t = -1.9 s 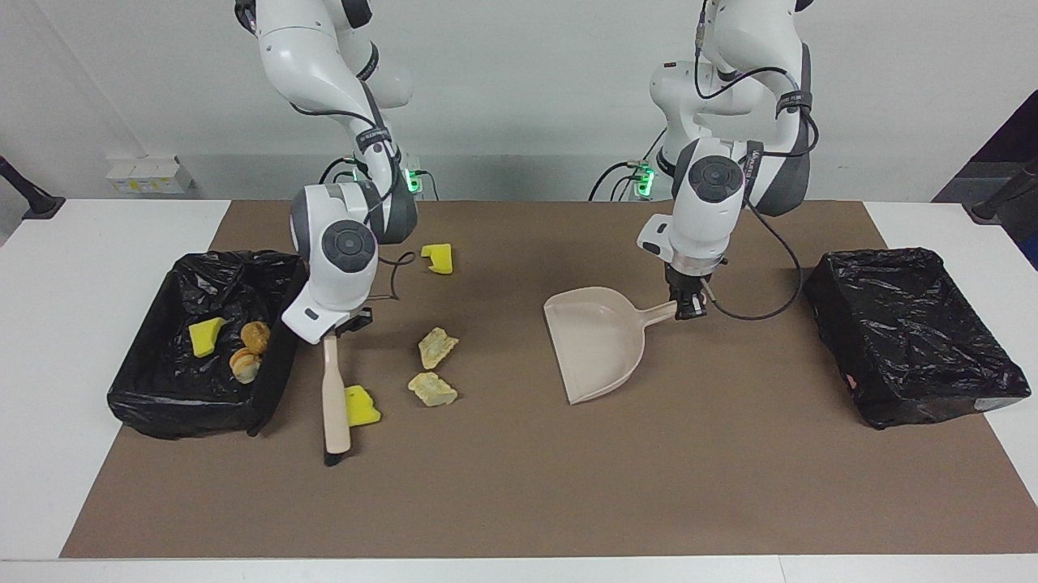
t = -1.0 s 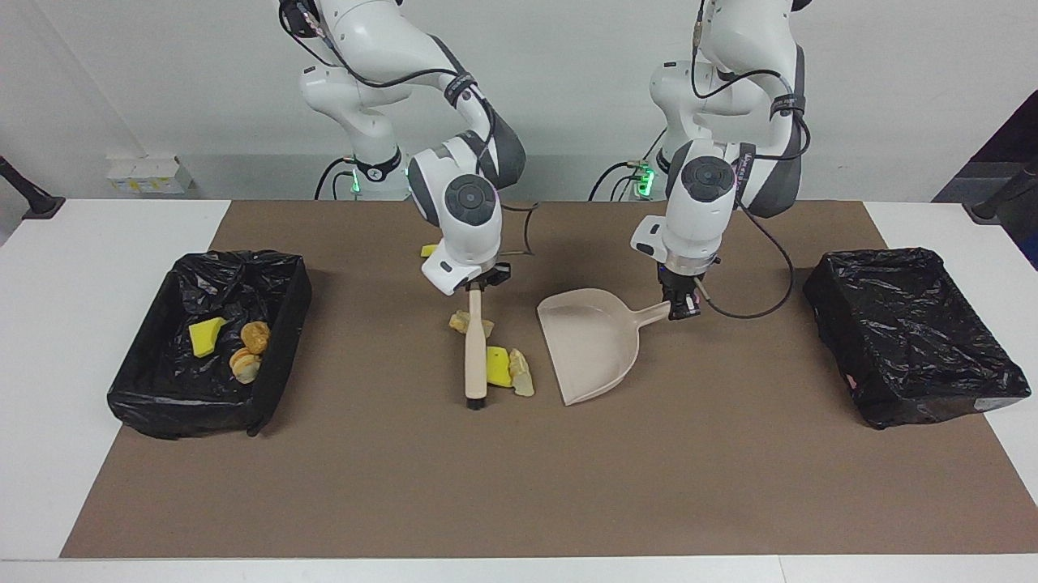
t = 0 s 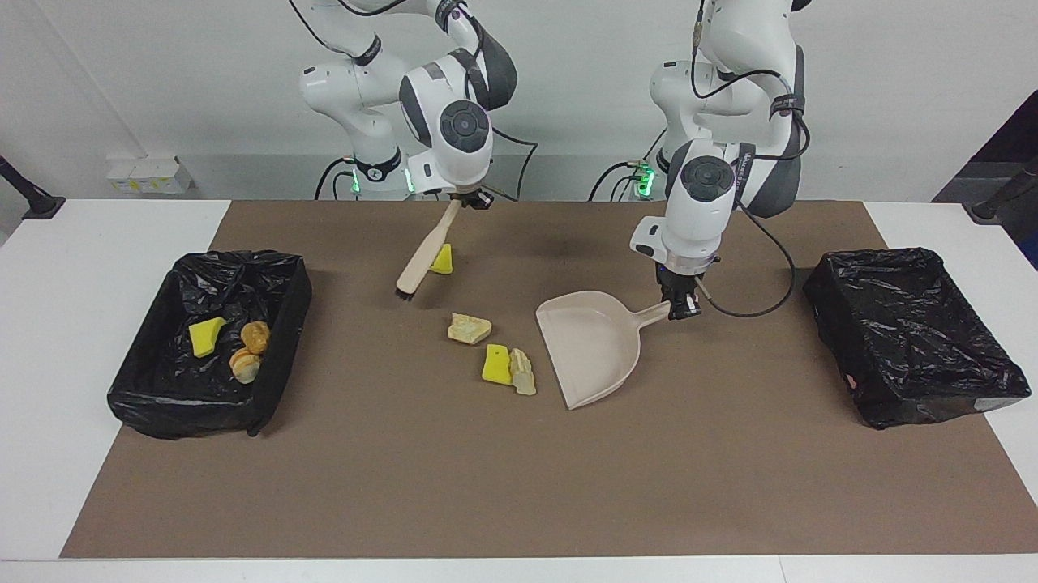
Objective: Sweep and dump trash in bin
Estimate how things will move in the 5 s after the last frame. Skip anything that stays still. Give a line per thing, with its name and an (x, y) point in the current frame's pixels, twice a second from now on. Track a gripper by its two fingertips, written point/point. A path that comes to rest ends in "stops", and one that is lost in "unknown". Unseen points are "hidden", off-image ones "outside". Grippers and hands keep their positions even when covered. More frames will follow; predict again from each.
beige hand brush: (427, 249) (440, 220) (446, 220) (457, 269) (477, 320) (497, 321) (475, 335) (449, 363) (489, 368) (535, 343) (562, 321)
yellow sponge piece: (496, 364) (496, 364) (496, 364) (496, 364) (516, 397) (530, 418) (537, 421) (537, 421) (546, 418) (572, 404) (589, 391)
yellow sponge piece with green backing: (438, 258) (439, 258) (443, 261) (466, 296) (486, 348) (515, 353) (509, 356) (498, 356) (509, 349) (533, 332) (540, 323)
pale bread chunk: (469, 329) (472, 325) (472, 325) (472, 325) (481, 374) (495, 392) (498, 396) (498, 395) (516, 387) (562, 364) (590, 346)
pale bread chunk: (522, 371) (522, 371) (522, 371) (522, 371) (537, 383) (542, 385) (542, 385) (542, 385) (553, 382) (586, 373) (611, 368)
robot's right gripper: (455, 198)/(465, 204) (472, 158)/(480, 165) (478, 180)/(486, 187) (487, 231)/(495, 236) (506, 275)/(516, 280) (522, 267)/(533, 269) (479, 279)/(491, 279) (420, 313)/(433, 311) (460, 320)/(472, 317) (525, 290)/(536, 287) (537, 271)/(549, 268)

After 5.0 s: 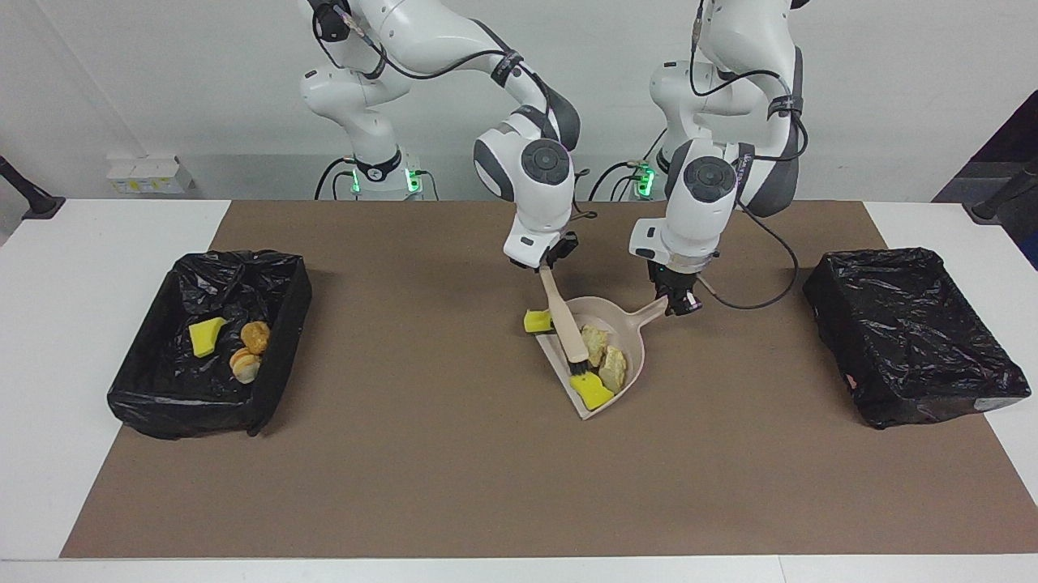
beige hand brush: (564, 319) (561, 289) (522, 305) (486, 344) (535, 329) (541, 317) (525, 312) (518, 301) (522, 275) (541, 239) (551, 231)
beige dustpan: (592, 350) (592, 350) (592, 350) (592, 350) (592, 350) (592, 353) (593, 357) (599, 361) (665, 360) (760, 349) (856, 321)
yellow sponge piece: (590, 390) (590, 390) (590, 390) (590, 390) (590, 387) (588, 391) (587, 398) (596, 402) (673, 404) (778, 393) (871, 354)
yellow sponge piece with green backing: (540, 322) (542, 335) (551, 355) (545, 353) (564, 346) (568, 344) (559, 346) (562, 347) (627, 348) (718, 339) (811, 308)
pale bread chunk: (592, 345) (589, 347) (589, 345) (589, 345) (600, 343) (602, 345) (597, 349) (603, 351) (668, 349) (760, 337) (856, 308)
pale bread chunk: (613, 368) (610, 368) (610, 368) (610, 368) (614, 370) (615, 373) (614, 377) (621, 380) (694, 378) (795, 366) (894, 337)
robot's left gripper: (661, 302)/(670, 313) (661, 301)/(670, 313) (661, 301)/(670, 313) (661, 301)/(670, 313) (661, 301)/(670, 313) (657, 301)/(666, 312) (655, 306)/(665, 318) (659, 307)/(669, 319) (718, 299)/(731, 310) (815, 278)/(832, 288) (920, 256)/(938, 266)
robot's right gripper: (536, 269)/(547, 266) (532, 239)/(544, 236) (497, 252)/(510, 249) (462, 293)/(474, 291) (517, 277)/(529, 274) (517, 272)/(529, 269) (500, 260)/(512, 258) (499, 251)/(511, 249) (497, 231)/(509, 230) (535, 188)/(546, 188) (547, 182)/(557, 182)

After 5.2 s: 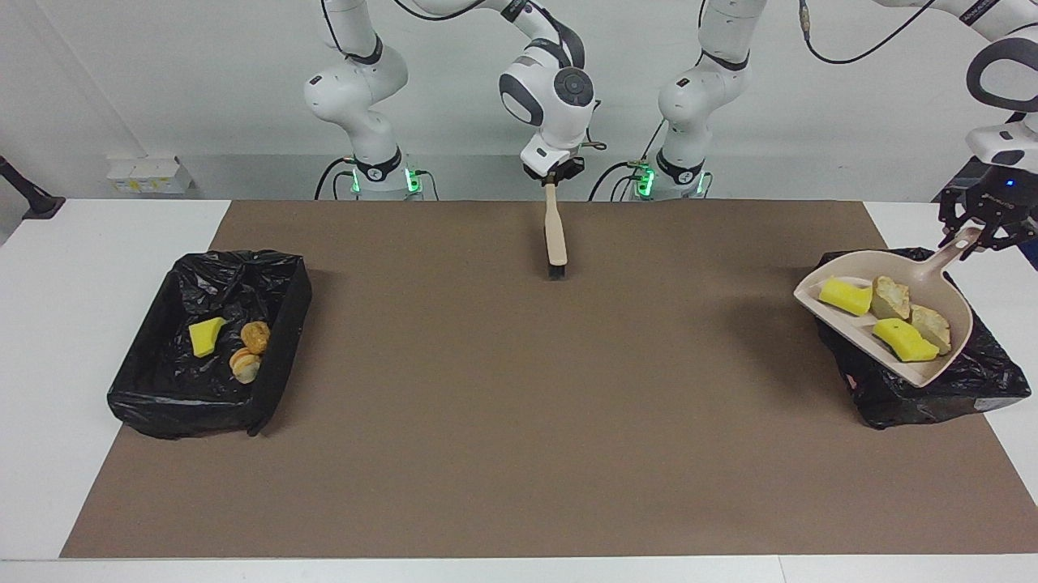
beige dustpan: (890, 311) (957, 303) (981, 300) (998, 294) (1000, 280) (986, 276) (932, 292) (832, 317) (704, 334) (601, 362) (566, 398)
yellow sponge piece: (905, 340) (969, 329) (944, 335) (931, 337) (932, 337) (933, 336) (933, 335) hidden (933, 335) stops
yellow sponge piece with green backing: (845, 296) (912, 288) (895, 287) (883, 282) (882, 282) (882, 282) (882, 282) hidden (882, 282) stops
pale bread chunk: (890, 298) (962, 288) (938, 294) (919, 299) (919, 301) (920, 301) (920, 301) hidden (920, 301) stops
pale bread chunk: (929, 327) (1001, 318) (975, 320) (962, 322) (933, 327) (913, 351) (908, 374) stops
robot's left gripper: (950, 243)/(968, 253) (1036, 232)/outside outside outside outside outside outside (878, 226)/(900, 234) (700, 238)/(719, 242) (587, 274)/(604, 277) (567, 317)/(583, 319)
robot's right gripper: (544, 185)/(554, 185) (541, 194)/(551, 194) (537, 196)/(559, 196) (521, 208)/(562, 210) (431, 190)/(475, 197) (340, 189)/(390, 199) (289, 205)/(343, 218) (281, 209)/(337, 222) (275, 210)/(330, 223) stops

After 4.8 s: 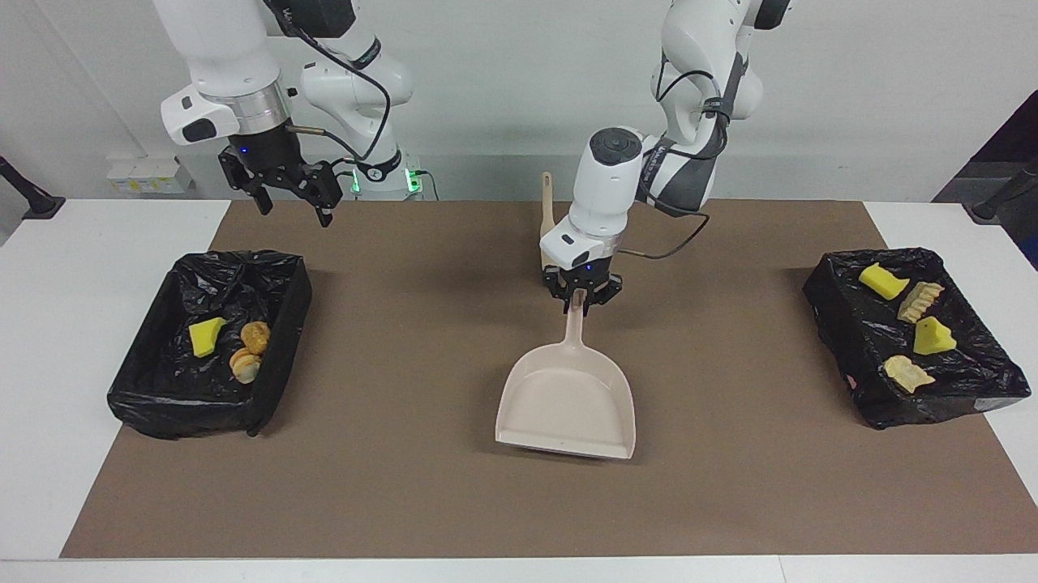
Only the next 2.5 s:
robot's left gripper: (568, 310)/(584, 312) (563, 326)/(579, 328) (549, 324)/(586, 325) (588, 331)/(635, 328) (697, 301)/(749, 300) (769, 242)/(824, 239)

